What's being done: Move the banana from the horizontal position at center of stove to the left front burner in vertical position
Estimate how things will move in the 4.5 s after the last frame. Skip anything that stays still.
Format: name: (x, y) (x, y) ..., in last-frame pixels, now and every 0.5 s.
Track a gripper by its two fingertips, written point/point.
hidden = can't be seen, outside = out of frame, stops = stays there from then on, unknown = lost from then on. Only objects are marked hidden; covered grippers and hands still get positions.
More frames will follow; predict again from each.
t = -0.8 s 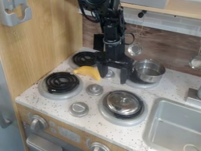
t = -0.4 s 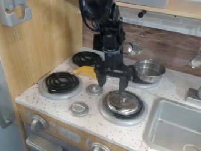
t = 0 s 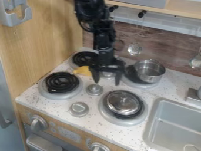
yellow toy banana: (89, 72) (89, 72) (89, 72) (89, 72) (89, 73) (89, 75) (84, 73) (73, 71) (68, 75) (63, 79)
black robot gripper: (97, 83)/(117, 85) (92, 79)/(111, 79) (88, 75)/(105, 73) (83, 70)/(99, 67) (83, 74)/(97, 70) (82, 78)/(96, 75) (79, 74)/(92, 76) (67, 72)/(82, 75) (61, 77)/(78, 78) (55, 81)/(74, 82)

